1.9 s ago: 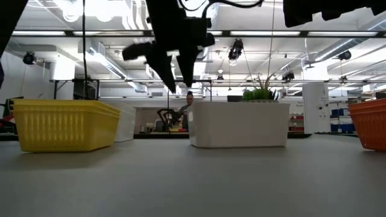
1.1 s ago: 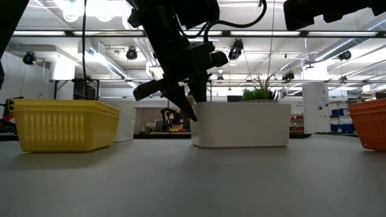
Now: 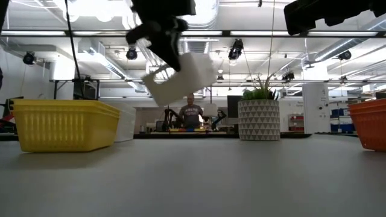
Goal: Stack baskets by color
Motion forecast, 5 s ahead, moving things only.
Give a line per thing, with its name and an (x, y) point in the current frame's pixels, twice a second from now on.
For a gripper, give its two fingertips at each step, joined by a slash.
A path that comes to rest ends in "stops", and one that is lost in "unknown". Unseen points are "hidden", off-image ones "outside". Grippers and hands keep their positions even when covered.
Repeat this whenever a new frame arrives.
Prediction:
white plastic basket: (180, 79) (129, 58) (120, 73) (110, 88) (104, 98) (104, 100) (104, 103) (104, 110) (104, 113) stops
robot's left gripper: (180, 70)/(180, 70) (133, 48)/(133, 48) (116, 64)/(116, 64) (105, 79)/(105, 79) (106, 86)/(106, 86) (106, 86)/(106, 86) (106, 87)/(106, 87) (105, 89)/(102, 89) (135, 77)/(135, 77) (135, 94)/(135, 94) (160, 64)/(160, 64)
robot's right gripper: (297, 16)/(284, 21) (297, 16)/(284, 22) (298, 19)/(284, 24) (298, 19)/(284, 25) (298, 19)/(284, 25) (298, 20)/(284, 26) (298, 20)/(284, 26) (298, 20)/(285, 26) (299, 22)/(285, 28) stops

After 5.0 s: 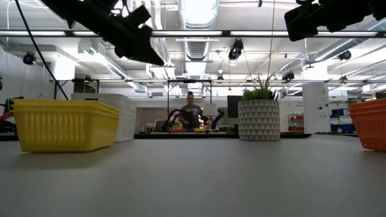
robot's left gripper: (160, 64)/(160, 64) (150, 80)/(150, 80) (135, 87)/(135, 87) (128, 95)/(128, 95) (122, 99)/(122, 99) (114, 101)/(114, 101) (135, 92)/(135, 92) (150, 75)/(150, 75) (151, 74)/(151, 74) (151, 73)/(151, 73) (132, 46)/(131, 46)
robot's right gripper: (300, 24)/(286, 30) (300, 24)/(286, 30) (300, 24)/(286, 30) (300, 24)/(286, 30) (300, 25)/(286, 30) (300, 25)/(286, 31) (300, 25)/(286, 30) (299, 24)/(286, 30) (299, 25)/(286, 31) (299, 25)/(286, 31) (281, 48)/(274, 48)

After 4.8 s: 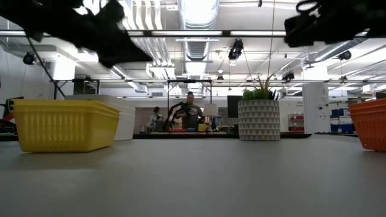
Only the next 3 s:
robot's left gripper: (152, 64)/(152, 64) (108, 51)/(108, 51) (100, 59)/(100, 59) (101, 76)/(101, 76) (101, 85)/(101, 85) (101, 91)/(101, 91) (100, 93)/(100, 93)
robot's right gripper: (296, 37)/(283, 40) (282, 55)/(279, 55) (302, 34)/(300, 34) (306, 33)/(304, 34) stops

